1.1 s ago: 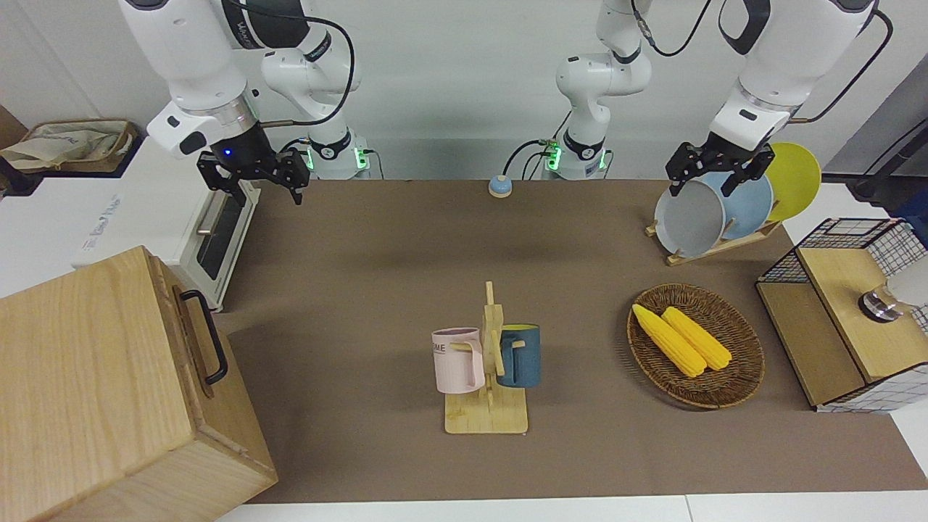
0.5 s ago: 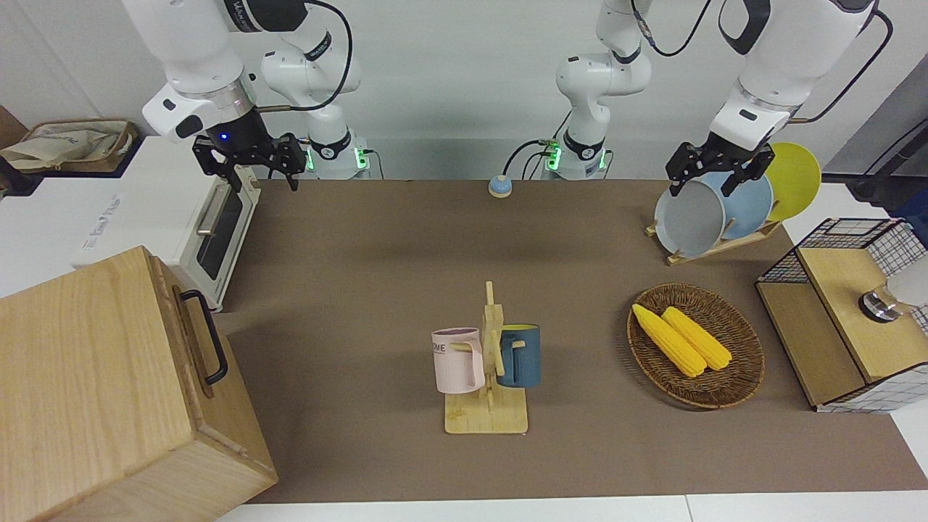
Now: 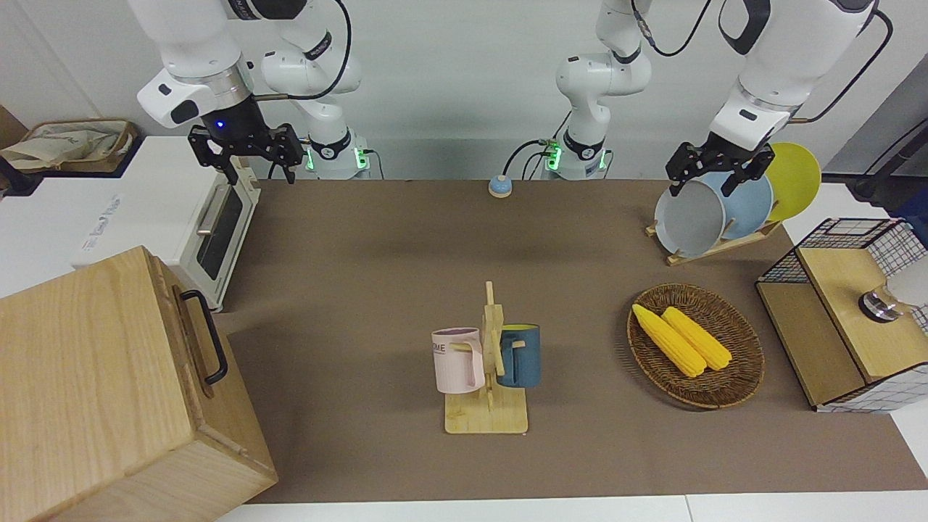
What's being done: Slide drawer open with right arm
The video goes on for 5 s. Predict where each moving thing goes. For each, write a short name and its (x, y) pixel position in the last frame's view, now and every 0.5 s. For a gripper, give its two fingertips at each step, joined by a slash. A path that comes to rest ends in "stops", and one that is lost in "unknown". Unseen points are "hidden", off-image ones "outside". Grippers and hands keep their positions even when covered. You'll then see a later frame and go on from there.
wooden drawer with black handle: (113, 386) (113, 386) (113, 386) (113, 386) (113, 386) (113, 386) (113, 386) (113, 386) (113, 386) (125, 380) (170, 361)
left gripper: (233, 184)/(291, 183) (232, 191)/(295, 198) (236, 224)/(296, 237) (231, 259)/(278, 276) (218, 286)/(256, 306) (207, 303)/(239, 325) (199, 311)/(230, 334) (195, 322)/(214, 335) (202, 326)/(211, 333) (215, 321)/(222, 326) (260, 300)/(267, 306)

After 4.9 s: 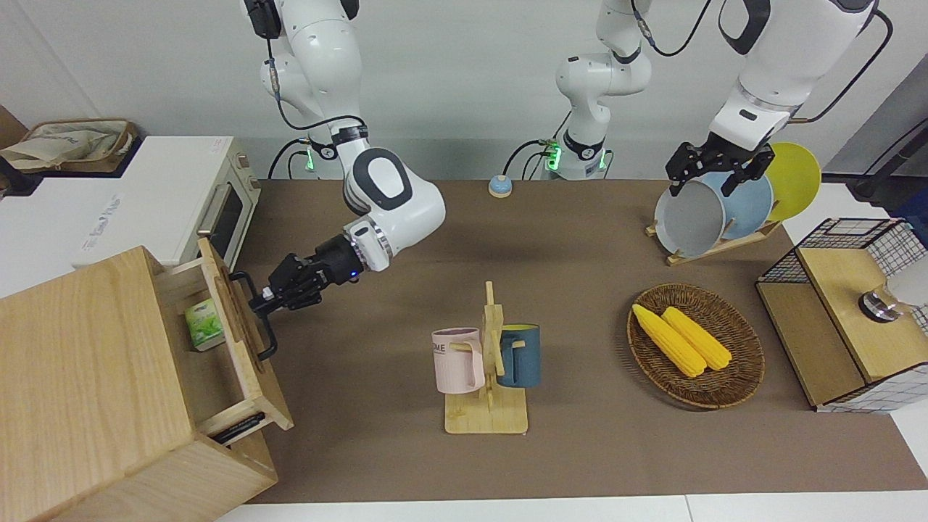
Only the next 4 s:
wooden drawer with black handle: (162, 364) (220, 339) (257, 324) (268, 319) stops
left gripper: (252, 303)/(260, 309) (311, 279)/(317, 286) (349, 261)/(355, 268) (360, 252)/(367, 264) (360, 241)/(372, 267) (371, 230)/(390, 262) (387, 217)/(418, 245) (365, 199)/(412, 221) (311, 191)/(369, 203)

